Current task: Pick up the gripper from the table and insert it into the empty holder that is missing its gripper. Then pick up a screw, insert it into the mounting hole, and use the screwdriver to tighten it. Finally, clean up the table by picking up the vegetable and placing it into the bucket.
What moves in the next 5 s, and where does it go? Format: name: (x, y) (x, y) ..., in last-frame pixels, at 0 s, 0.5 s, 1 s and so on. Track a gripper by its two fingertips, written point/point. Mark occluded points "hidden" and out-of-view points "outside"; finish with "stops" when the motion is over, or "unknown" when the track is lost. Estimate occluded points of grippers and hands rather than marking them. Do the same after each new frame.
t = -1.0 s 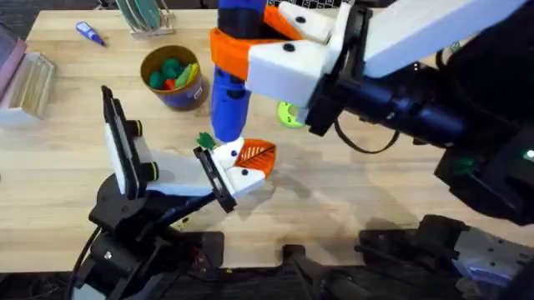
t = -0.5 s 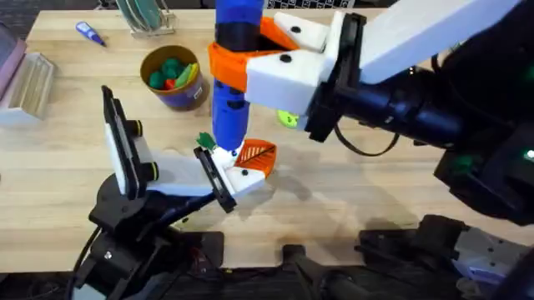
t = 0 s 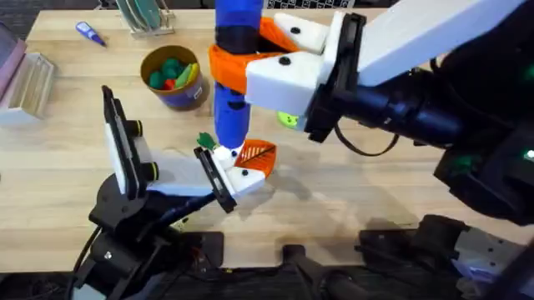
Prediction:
blue electric screwdriver: (235, 70) (239, 73) (239, 72) (238, 71) (236, 73) (238, 74) (236, 75) (233, 74) (236, 66) (277, 40) (357, 48)
robot's right gripper: (216, 39)/(219, 35) (220, 46)/(223, 41) (220, 44)/(222, 40) (219, 39)/(221, 35) (215, 42)/(217, 38) (217, 47)/(220, 43) (217, 48)/(220, 44) (215, 50)/(217, 47) (216, 31)/(218, 27) (267, 14)/(269, 11) (338, 25)/(340, 23)

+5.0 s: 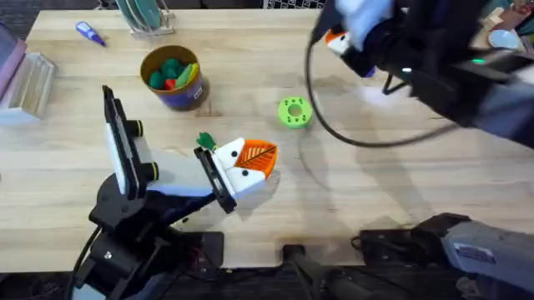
blue electric screwdriver: (357, 48) (347, 73) (345, 67) stops
green toy vegetable bundle: (214, 148) (214, 148) (214, 148) (214, 148) (214, 148) (214, 148) (214, 148) (214, 148) (214, 148) (214, 148) (214, 129)
robot's left gripper: (277, 149)/(277, 149) (277, 149)/(277, 149) (277, 149)/(277, 149) (277, 149)/(277, 149) (275, 147)/(279, 151) (264, 129)/(292, 169) (207, 111)/(253, 131) (226, 118)/(268, 126) (201, 149)/(233, 124) (203, 157)/(231, 134) (219, 145)/(219, 145)
robot's right gripper: (338, 25)/(340, 23) (338, 69)/(338, 67) (336, 77)/(339, 68) (331, 85)/(344, 55) (337, 85)/(367, 61) (315, 92)/(346, 81) (305, 98)/(334, 88) stops

